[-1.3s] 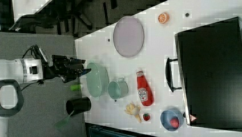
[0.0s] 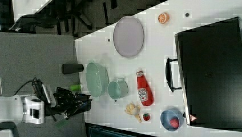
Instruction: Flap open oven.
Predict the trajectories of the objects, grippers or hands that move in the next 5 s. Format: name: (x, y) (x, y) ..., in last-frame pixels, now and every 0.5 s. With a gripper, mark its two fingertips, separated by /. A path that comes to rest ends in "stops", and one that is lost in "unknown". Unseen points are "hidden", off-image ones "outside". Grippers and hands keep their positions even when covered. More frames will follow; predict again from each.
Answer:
oven door with black handle: (177, 75) (177, 75) (177, 75) (177, 75) (177, 75) (177, 75) (177, 75) (175, 74) (172, 74) stops
black robot gripper: (92, 100)/(90, 96) (113, 92)/(110, 88) (134, 84)/(131, 81) (149, 84)/(147, 80) (164, 84)/(164, 79) (171, 81)/(171, 77) (174, 76)/(173, 76) (170, 76)/(169, 76) (165, 76)/(164, 76) (163, 77)/(162, 77) (164, 79)/(163, 79)

